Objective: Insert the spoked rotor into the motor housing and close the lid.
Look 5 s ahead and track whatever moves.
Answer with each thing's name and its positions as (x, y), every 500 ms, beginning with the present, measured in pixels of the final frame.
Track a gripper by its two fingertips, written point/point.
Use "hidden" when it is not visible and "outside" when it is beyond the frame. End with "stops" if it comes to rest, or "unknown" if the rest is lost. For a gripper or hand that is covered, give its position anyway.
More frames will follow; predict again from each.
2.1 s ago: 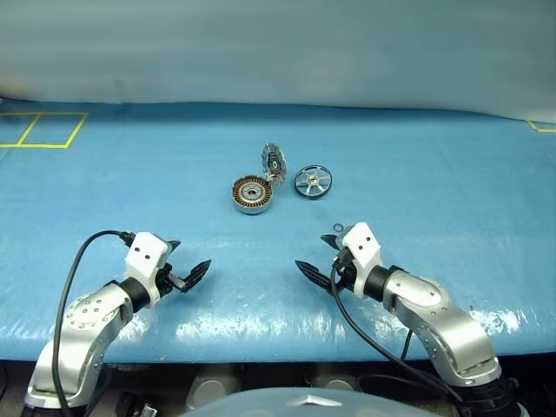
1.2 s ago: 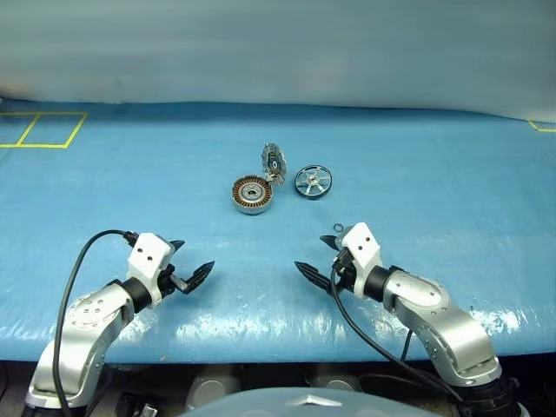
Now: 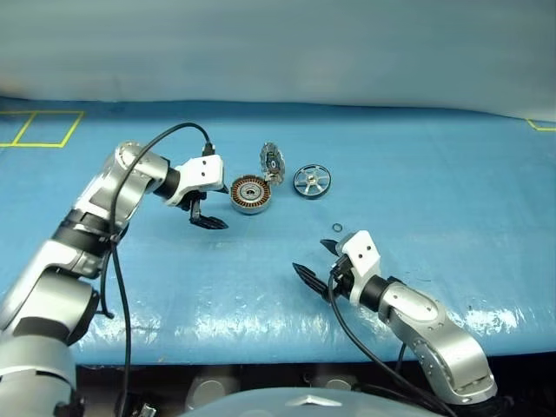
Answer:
motor housing with hinged lid: (257, 183) (255, 182) (255, 182) (255, 182) (255, 182) (254, 183) (251, 191) (249, 208) (251, 228) (255, 242) (260, 246)
left gripper: (229, 193)/(228, 227) (240, 189)/(223, 219) (249, 184)/(224, 214) (258, 183)/(231, 213) (260, 188)/(235, 219) (259, 191)/(238, 219) (251, 200)/(237, 220) (250, 219)/(240, 239) (254, 240)/(247, 261) (258, 255)/(252, 277) (263, 257)/(261, 286)
right gripper: (292, 263)/(320, 241) (289, 260)/(318, 238) (289, 258)/(316, 235) (288, 260)/(315, 237) (287, 259)/(315, 236) (288, 259)/(316, 237) (286, 257)/(314, 236) (282, 257)/(310, 235) (279, 258)/(306, 236) (280, 260)/(306, 238) (285, 262)/(312, 240)

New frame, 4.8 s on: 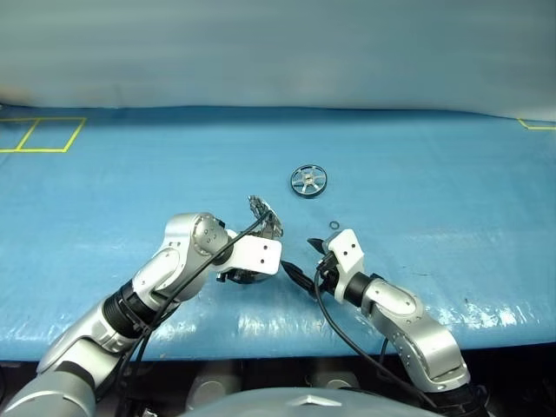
motor housing with hinged lid: (256, 248) (266, 244) (268, 242) stops
small black ring: (334, 225) (333, 224) (332, 224) (335, 225) (335, 225) hidden (255, 254) (258, 251) (261, 251) (264, 254) (266, 255)
left gripper: (259, 261)/(253, 282) (268, 251)/(274, 290) (252, 236)/(269, 277) (226, 235)/(253, 268) (233, 254)/(261, 285) (235, 256)/(264, 288) (233, 262)/(262, 293) (230, 266)/(257, 295) stops
right gripper: (281, 261)/(308, 239) (291, 263)/(318, 242) (309, 249)/(339, 233) (321, 227)/(356, 218) (320, 225)/(349, 221) (320, 231)/(331, 227) (271, 251)/(279, 241) (255, 254)/(261, 244) (257, 253)/(264, 244) (256, 261)/(273, 244) (257, 258)/(270, 247)

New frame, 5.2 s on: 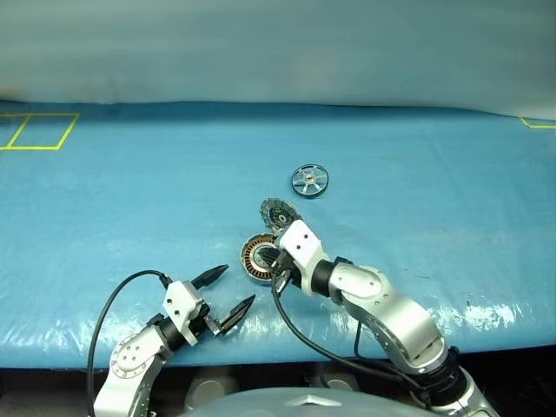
right gripper: (259, 254)/(264, 248) (263, 255)/(267, 250) (263, 255)/(267, 251) (275, 255)/(280, 250) (339, 255)/(346, 248) (325, 191)/(340, 173) (308, 189)/(327, 169) (301, 190)/(318, 169) (305, 187)/(317, 172) (308, 181)/(315, 170) (307, 177)/(318, 167)

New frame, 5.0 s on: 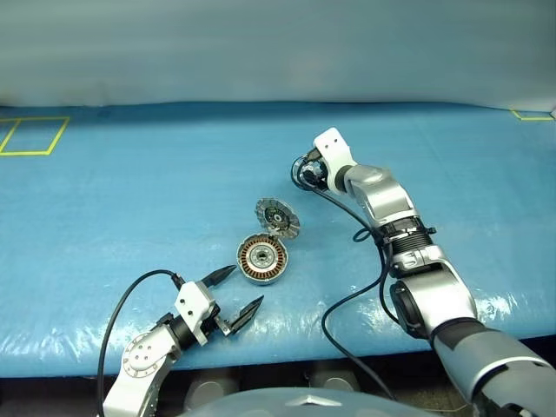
right gripper: (307, 177)/(318, 167) (306, 178)/(317, 168) (306, 178)/(316, 168) (308, 176)/(316, 167) (307, 174)/(314, 164) (300, 181)/(311, 168) (296, 184)/(310, 170) (299, 180)/(311, 169) (300, 181)/(311, 172) (300, 182)/(310, 173) (300, 182)/(308, 175)

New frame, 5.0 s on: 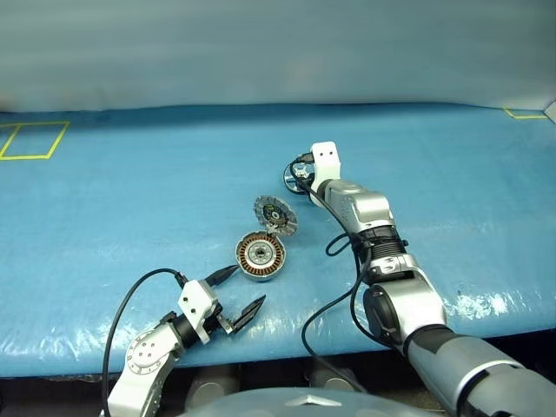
spoked rotor: (301, 177) (300, 169) (306, 171) (317, 185) (328, 197) (327, 198) (320, 193) (313, 189) (303, 179) stops
left gripper: (239, 265)/(266, 295) (238, 266)/(265, 295) (239, 264)/(266, 295) (241, 265)/(267, 294) (243, 266)/(269, 296) (245, 267)/(270, 298) (246, 268)/(271, 299) (244, 271)/(269, 302) (240, 270)/(266, 301) (225, 264)/(255, 295) (226, 265)/(256, 294)
right gripper: (300, 182)/(308, 175) (297, 176)/(305, 169) (301, 181)/(309, 174) (315, 196)/(324, 191) (320, 205)/(329, 198) (317, 201)/(325, 194) (313, 193)/(320, 188) (310, 188)/(318, 183) (304, 185)/(318, 178) (303, 184)/(320, 169) (299, 179)/(312, 165)

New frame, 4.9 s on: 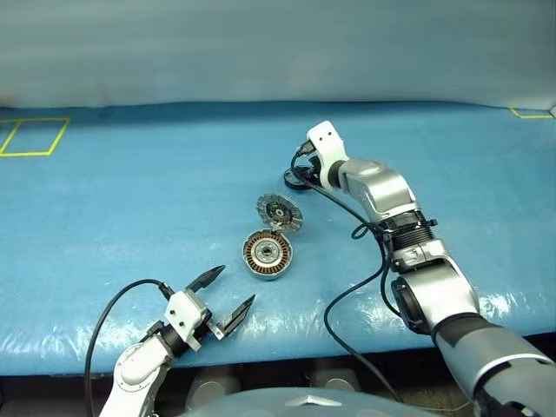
spoked rotor: (301, 178) (301, 179) (302, 181) (302, 178) (316, 173) (343, 230) (287, 206) (283, 258) (278, 245) (278, 248) (272, 251)
right gripper: (299, 178)/(313, 162) (299, 185)/(309, 173) (300, 185)/(308, 175) (300, 183)/(307, 175) (314, 178)/(321, 169) (349, 236)/(351, 226) (297, 222)/(300, 202) (292, 268)/(294, 248) (286, 253)/(288, 238) (286, 256)/(287, 239) (285, 263)/(286, 237)

